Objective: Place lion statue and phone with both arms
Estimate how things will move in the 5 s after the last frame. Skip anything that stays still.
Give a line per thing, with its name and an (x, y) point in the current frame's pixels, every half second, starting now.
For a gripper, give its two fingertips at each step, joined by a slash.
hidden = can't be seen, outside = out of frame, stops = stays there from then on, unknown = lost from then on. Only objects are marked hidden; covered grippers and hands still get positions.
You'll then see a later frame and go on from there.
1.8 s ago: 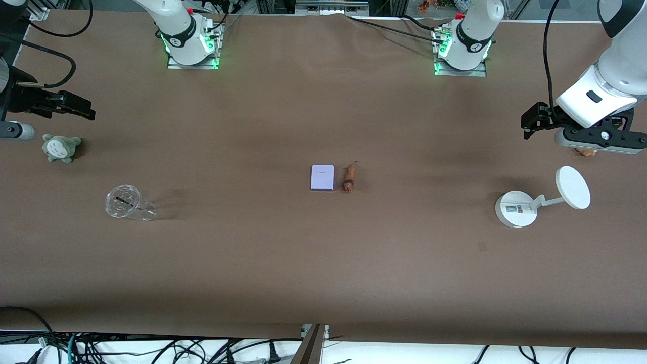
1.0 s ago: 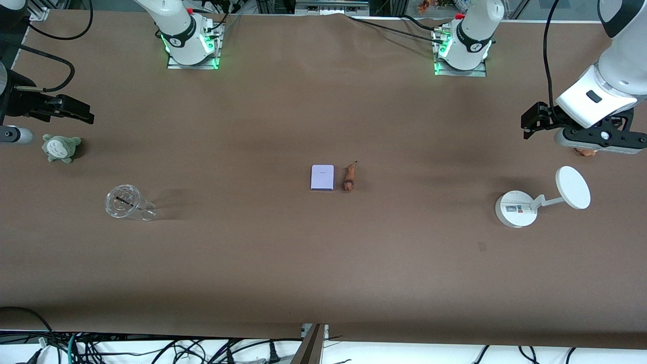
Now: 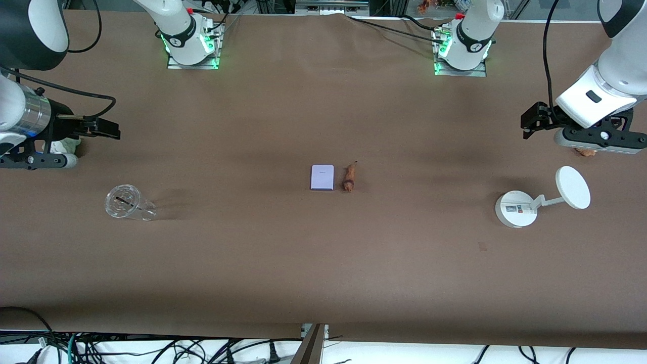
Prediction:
brown lion statue: (350, 178) (350, 178) (350, 178) (350, 178) (350, 178) (350, 178) (350, 178) (354, 178) (376, 176) hidden hidden
robot's left gripper: (526, 135)/(570, 141) (521, 134)/(563, 140) (452, 138)/(485, 150) (374, 160)/(402, 171) (344, 169)/(370, 179) (331, 168)/(356, 177) (336, 173)/(358, 183) (343, 180)/(353, 184) (376, 174)/(387, 177) (432, 182)/(443, 183) (464, 192)/(474, 195)
robot's right gripper: (80, 135)/(117, 136) (92, 138)/(130, 137) (106, 148)/(143, 145) (124, 158)/(161, 157) (136, 169)/(171, 169) (169, 179)/(202, 180) (193, 186)/(225, 186) (224, 186)/(254, 186) (252, 189)/(281, 190) (292, 181)/(319, 181) (308, 168)/(334, 168)

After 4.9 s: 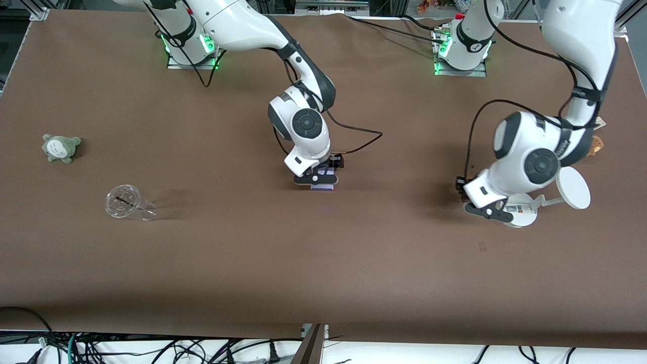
lavender folded phone: (322, 177) (322, 177) (322, 178) (322, 180) (270, 215) (234, 227) (211, 222) (191, 216) (190, 212) stops
robot's left gripper: (460, 190)/(471, 193) (471, 195)/(480, 198) (466, 197)/(477, 200) (463, 192)/(489, 201) (484, 168)/(515, 180) (529, 138)/(568, 149) (554, 143)/(597, 150) (548, 126)/(593, 131) (545, 127)/(589, 132) stops
robot's right gripper: (307, 169)/(333, 169) (309, 170)/(334, 170) (311, 171)/(336, 171) (311, 174)/(333, 173) (264, 209)/(287, 209) (211, 228)/(234, 229) (189, 219)/(213, 220) (178, 207)/(202, 206) (178, 203)/(202, 201) (171, 211)/(200, 209) (124, 212)/(159, 210)

